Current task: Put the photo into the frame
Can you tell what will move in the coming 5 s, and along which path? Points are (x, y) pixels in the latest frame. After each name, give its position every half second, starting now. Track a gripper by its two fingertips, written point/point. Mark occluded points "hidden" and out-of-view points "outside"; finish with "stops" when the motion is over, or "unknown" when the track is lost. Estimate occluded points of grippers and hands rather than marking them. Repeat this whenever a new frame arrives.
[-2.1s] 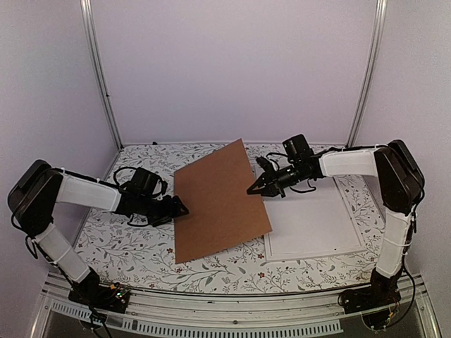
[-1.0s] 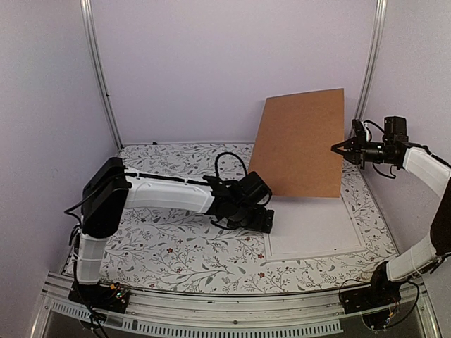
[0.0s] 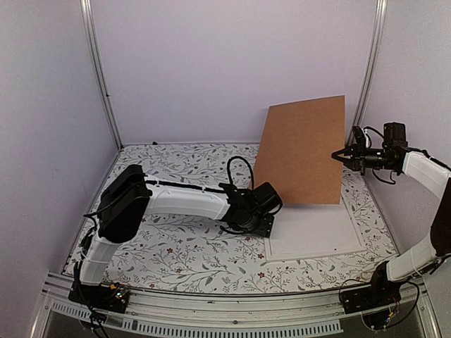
brown backing board: (302, 153) (302, 154) (301, 155) (302, 166) (302, 189) (290, 210) (283, 214) (279, 214) (277, 211) (273, 211) (270, 212)
white picture frame: (304, 211) (303, 211) (300, 213) (286, 219) (274, 221) (271, 222) (268, 223) stops
robot's left gripper: (247, 227)/(268, 230) (249, 228)/(270, 232) (245, 231)/(261, 233) (222, 236)/(236, 236) (207, 239)/(221, 238) (205, 239)/(220, 238) (194, 237)/(216, 236) (193, 232)/(217, 231) (192, 227)/(216, 226) stops
robot's right gripper: (333, 155)/(333, 156) (333, 156)/(333, 156) (333, 157)/(333, 157) (335, 165)/(335, 165) (337, 192)/(337, 192) (329, 208)/(329, 208) (320, 212)/(321, 212) (315, 212)/(315, 212) (313, 209)/(313, 209) (306, 209)/(306, 209) (305, 213)/(305, 213)

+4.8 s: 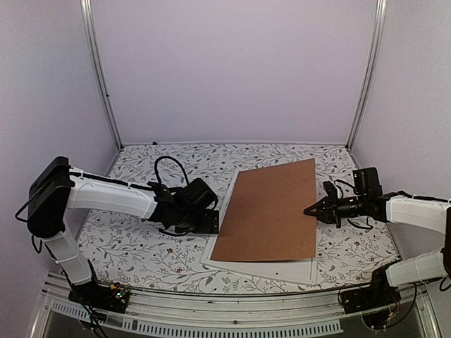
brown backing board: (271, 212) (269, 213) (262, 215) (250, 213) (247, 211) stops
white picture frame: (266, 223) (265, 222) (261, 219) (250, 216) (247, 213) stops
robot's left gripper: (192, 227)/(217, 225) (194, 230)/(219, 229) (199, 233)/(222, 230) (192, 238)/(215, 235) (186, 239)/(210, 235) (182, 238)/(206, 235) (180, 232)/(205, 229) (179, 229)/(203, 227) (175, 228)/(200, 226) (171, 221)/(195, 219) (171, 221)/(195, 219)
robot's right gripper: (305, 212)/(305, 213) (303, 215)/(303, 216) (298, 222)/(299, 224) (285, 218)/(288, 222) (279, 211)/(288, 217) (282, 209)/(293, 214) (282, 209)/(293, 213) (279, 214)/(290, 217) (280, 211)/(292, 213) (285, 210)/(295, 211) (292, 216)/(301, 216)

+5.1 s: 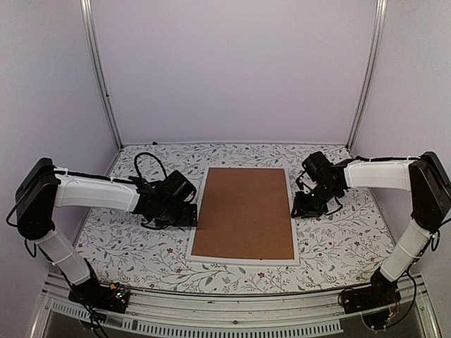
robot's left gripper: (171, 221)/(195, 219) (171, 221)/(195, 219) (172, 224)/(196, 222) (182, 227)/(204, 225) (182, 228)/(204, 225) (175, 220)/(198, 217) (174, 200)/(196, 196) (177, 199)/(197, 195) (182, 201)/(201, 197) stops
robot's right gripper: (292, 215)/(301, 216) (292, 214)/(301, 215) (290, 215)/(300, 215) (287, 214)/(297, 215) (287, 213)/(300, 213) (293, 189)/(306, 190) (286, 168)/(298, 169) (282, 162)/(293, 163) (277, 160)/(289, 164) (278, 159)/(289, 161) (275, 163)/(286, 164)

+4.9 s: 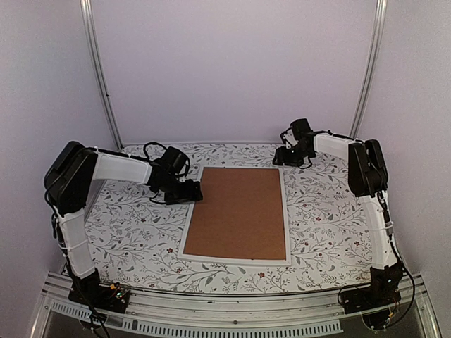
robot's left gripper: (182, 202)/(202, 198) (182, 203)/(201, 198) (182, 203)/(201, 199) (181, 203)/(201, 199) (181, 202)/(200, 198) (186, 197)/(204, 194) (191, 200)/(207, 196) (193, 201)/(208, 196) stops
robot's right gripper: (275, 162)/(286, 163) (275, 166)/(287, 167) (275, 168)/(287, 169) (275, 169)/(287, 170) (284, 179)/(296, 181) (284, 177)/(294, 179) (283, 182)/(293, 183) (283, 184)/(293, 185) (281, 184)/(291, 185) (279, 185)/(289, 185) (275, 185)/(286, 185)

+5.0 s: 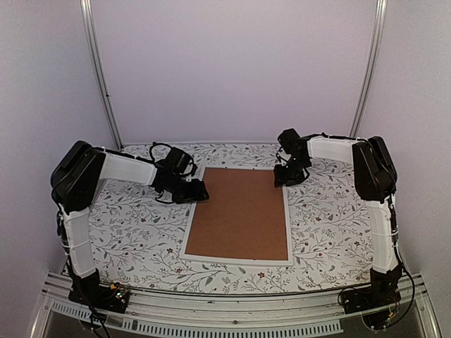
brown backing board: (240, 213) (261, 220) (261, 220) (261, 220) (261, 220) (261, 221) (258, 221) stops
white picture frame: (240, 214) (261, 222) (261, 222) (261, 222) (261, 222) (261, 222) (258, 223) stops
robot's left gripper: (195, 202)/(209, 198) (211, 217)/(225, 215) (203, 219)/(220, 218) (202, 216)/(219, 215) (202, 215)/(219, 215) (202, 216)/(219, 215) (203, 217)/(220, 217) stops
robot's right gripper: (275, 185)/(286, 184) (291, 172)/(302, 170) (300, 178)/(311, 175) (298, 186)/(309, 183) (298, 185)/(309, 182) (296, 185)/(307, 182) (291, 186)/(301, 182) (288, 187)/(298, 183) (287, 187)/(297, 182) (267, 191)/(278, 185) (274, 190)/(286, 187)

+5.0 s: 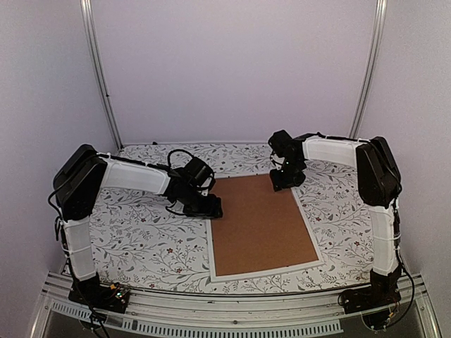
robot's right gripper: (276, 189)/(288, 186) (296, 200)/(308, 197) (301, 206)/(313, 202) (300, 206)/(312, 203) (296, 208)/(308, 203) (288, 210)/(300, 206) (305, 217)/(318, 214) (310, 227)/(323, 224) (310, 229)/(323, 225) (307, 230)/(320, 226) (306, 232)/(318, 226)

